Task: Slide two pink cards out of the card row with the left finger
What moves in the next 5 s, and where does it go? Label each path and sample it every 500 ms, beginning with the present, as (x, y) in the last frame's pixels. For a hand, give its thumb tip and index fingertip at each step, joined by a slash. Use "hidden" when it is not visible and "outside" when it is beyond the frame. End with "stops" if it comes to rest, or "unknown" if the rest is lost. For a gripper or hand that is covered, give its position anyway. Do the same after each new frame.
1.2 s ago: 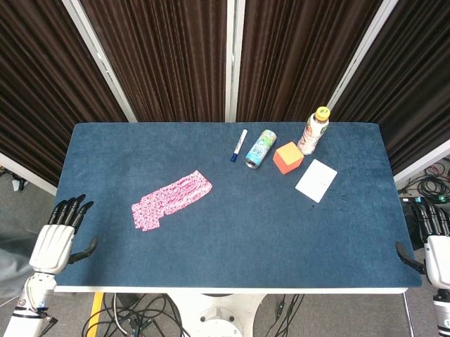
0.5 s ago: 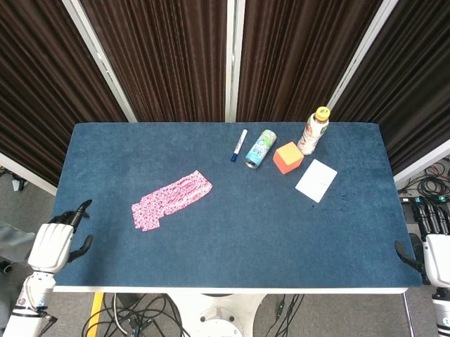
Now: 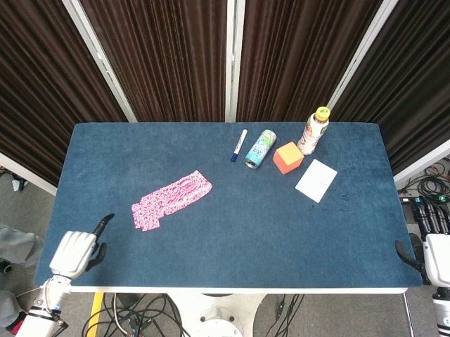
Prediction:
pink patterned card: (142, 216) (142, 216) (142, 216) (137, 211) (119, 201) (110, 197) stops
pink patterned card: (149, 217) (149, 217) (149, 217) (149, 217) (149, 217) (149, 217) (149, 217) (148, 218) (162, 234) (176, 252) (176, 250)
left robot hand: (104, 244)/(113, 215) (123, 248)/(137, 224) (128, 242)/(140, 222) (124, 236)/(135, 217) (109, 226)/(116, 206) (114, 229)/(123, 209) (136, 242)/(149, 221) (133, 244)/(146, 224) (148, 259)/(161, 241) (159, 277)/(174, 260) (148, 250)/(162, 226)

